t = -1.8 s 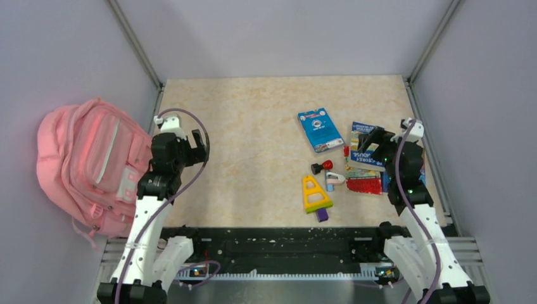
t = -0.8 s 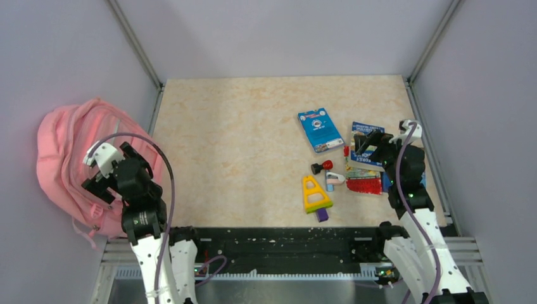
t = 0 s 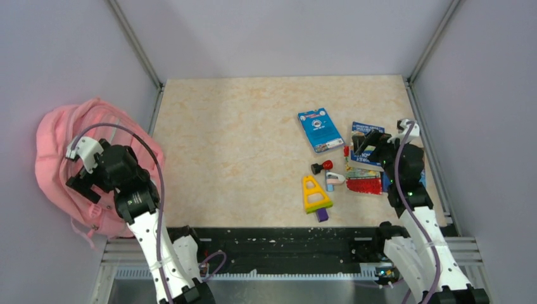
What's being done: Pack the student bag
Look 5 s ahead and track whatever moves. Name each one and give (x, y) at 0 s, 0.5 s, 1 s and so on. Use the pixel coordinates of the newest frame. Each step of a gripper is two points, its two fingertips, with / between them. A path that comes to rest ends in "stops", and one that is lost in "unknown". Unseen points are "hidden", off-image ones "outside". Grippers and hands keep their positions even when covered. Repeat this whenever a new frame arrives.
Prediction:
pink backpack: (97, 165) (100, 163) (110, 155) (138, 135) (179, 123) (222, 121) (247, 130) (253, 137) (253, 136) (258, 130) (262, 124)
robot's left gripper: (79, 187)/(98, 162) (88, 178)/(107, 154) (105, 160)/(107, 157) (139, 141)/(139, 141) (177, 137)/(178, 137) (206, 131)/(206, 131) (223, 139)/(223, 139) (224, 141)/(224, 141) (225, 142)/(225, 142) (228, 143)/(229, 143) (213, 141)/(231, 150)
robot's right gripper: (355, 136)/(377, 140) (352, 136)/(374, 140) (344, 143)/(364, 146) (343, 147)/(362, 151) (344, 146)/(365, 148) (323, 149)/(341, 144) (306, 148)/(322, 135) (301, 150)/(314, 131) (280, 147)/(292, 124) (282, 124)/(282, 123) (289, 116)/(291, 114)

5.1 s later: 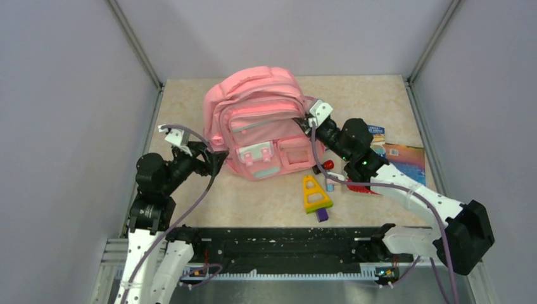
pink backpack: (263, 123) (270, 119) (272, 128) (272, 129) (270, 131) (267, 131) (266, 132) (265, 134) (266, 134) (272, 128) (279, 126)
robot's left gripper: (209, 143)/(227, 150) (202, 165)/(217, 160) (208, 156)/(218, 155) (216, 155)/(220, 155) (215, 155)/(215, 155) (211, 155)/(211, 155) (203, 154)/(203, 154) (205, 157)/(205, 157) (196, 162)/(206, 160) (201, 165)/(215, 165) (221, 167)/(231, 170)
robot's right gripper: (294, 113)/(296, 111) (303, 112)/(305, 110) (303, 119)/(305, 117) (303, 121)/(304, 118) (304, 125)/(306, 122) (305, 125)/(307, 123) (303, 123)/(305, 121) (302, 123)/(303, 120) (303, 122)/(305, 120) (301, 114)/(302, 111) (306, 109)/(307, 106)

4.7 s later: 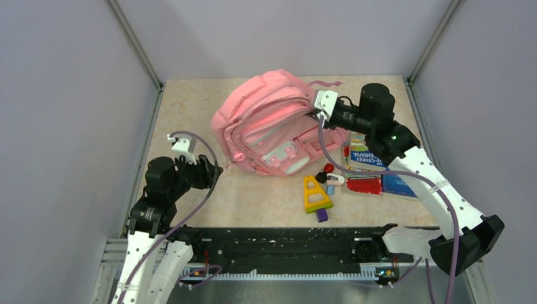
pink backpack: (276, 125) (281, 127) (281, 127) (281, 129) (281, 132) (281, 133) (279, 134) (262, 128) (259, 130) (247, 142) (242, 145)
robot's left gripper: (209, 166)/(222, 168) (225, 170)/(233, 173) (227, 167)/(235, 168) (233, 162)/(238, 164) (235, 165)/(243, 169) (240, 170)/(246, 173) (239, 173)/(241, 173) (232, 172)/(233, 173) (231, 175)/(233, 176) (234, 172)/(236, 173) (233, 168)/(234, 168)
robot's right gripper: (303, 109)/(304, 106) (307, 109)/(308, 106) (309, 111)/(310, 108) (309, 111)/(310, 108) (308, 114)/(309, 111) (307, 114)/(308, 111) (307, 114)/(308, 111) (292, 103)/(294, 101) (287, 100)/(303, 83) (295, 95)/(317, 87) (258, 157)/(272, 135)

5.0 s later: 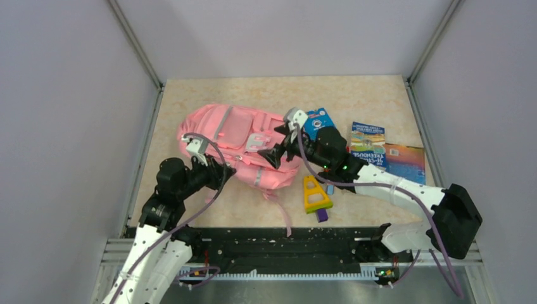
pink backpack: (242, 145) (248, 149) (248, 146) (248, 143) (248, 143) (248, 142) (248, 142) (248, 142) (248, 140) (249, 138) (250, 134)
robot's left gripper: (233, 169)/(235, 169) (237, 182)/(238, 181) (233, 183)/(235, 182) (223, 188)/(234, 183) (227, 189)/(237, 186) (234, 191)/(241, 190) (234, 185)/(239, 185) (233, 184)/(234, 184) (231, 179)/(231, 179) (222, 173)/(222, 173) (209, 162)/(209, 162)
robot's right gripper: (258, 150)/(273, 129) (259, 195)/(266, 169) (256, 194)/(262, 171) (263, 179)/(263, 177) (265, 177)/(265, 177) (266, 178)/(266, 177) (266, 177)/(266, 177) (266, 177)/(266, 177) (266, 173)/(266, 173) (268, 167)/(268, 166) (272, 159)/(272, 159)

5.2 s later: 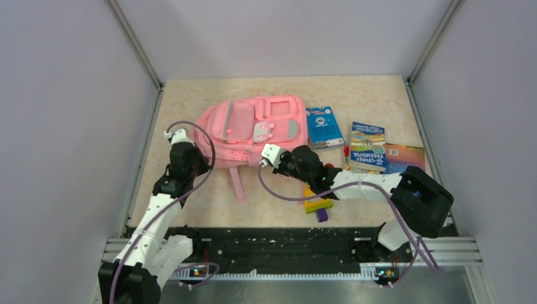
pink backpack: (251, 132) (248, 130) (246, 128) (243, 126) (244, 127) (244, 128) (250, 128) (253, 127) (249, 126) (240, 124) (242, 126)
robot's left gripper: (205, 160)/(205, 160) (214, 159)/(214, 159) (223, 160)/(223, 160) (226, 162)/(226, 162) (227, 163)/(227, 163) (227, 165)/(227, 165) (222, 163)/(222, 163) (215, 162)/(215, 162) (202, 162)/(202, 162) (213, 163)/(213, 163) (217, 164)/(217, 164)
robot's right gripper: (273, 156)/(273, 156) (275, 134)/(278, 130) (282, 128)/(300, 119) (281, 149)/(294, 151) (262, 150)/(276, 154) (267, 150)/(267, 150) (277, 142)/(277, 142) (286, 141)/(286, 141) (279, 135)/(279, 135) (267, 125)/(281, 120) (272, 147)/(284, 149)

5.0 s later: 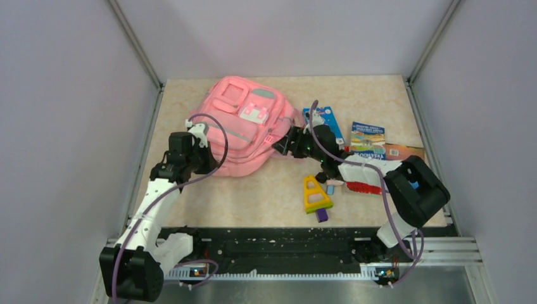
pink backpack: (242, 126) (242, 126) (243, 127) (243, 127) (249, 126) (256, 126) (258, 131) (260, 132) (266, 132) stops
robot's left gripper: (217, 164)/(217, 164) (219, 164)/(219, 164) (220, 165)/(220, 165) (220, 164)/(220, 164) (218, 164)/(218, 164) (210, 163)/(210, 163) (204, 162)/(204, 162) (203, 155)/(203, 155) (206, 158)/(215, 155) (219, 156)/(236, 163) (220, 153)/(237, 162)
robot's right gripper: (272, 145)/(285, 146) (258, 163)/(267, 168) (254, 156)/(263, 163) (255, 156)/(257, 158) (266, 151)/(266, 151) (274, 147)/(274, 147) (274, 148)/(274, 148) (277, 138)/(277, 138) (276, 136)/(276, 136) (277, 139)/(277, 139) (276, 142)/(276, 142)

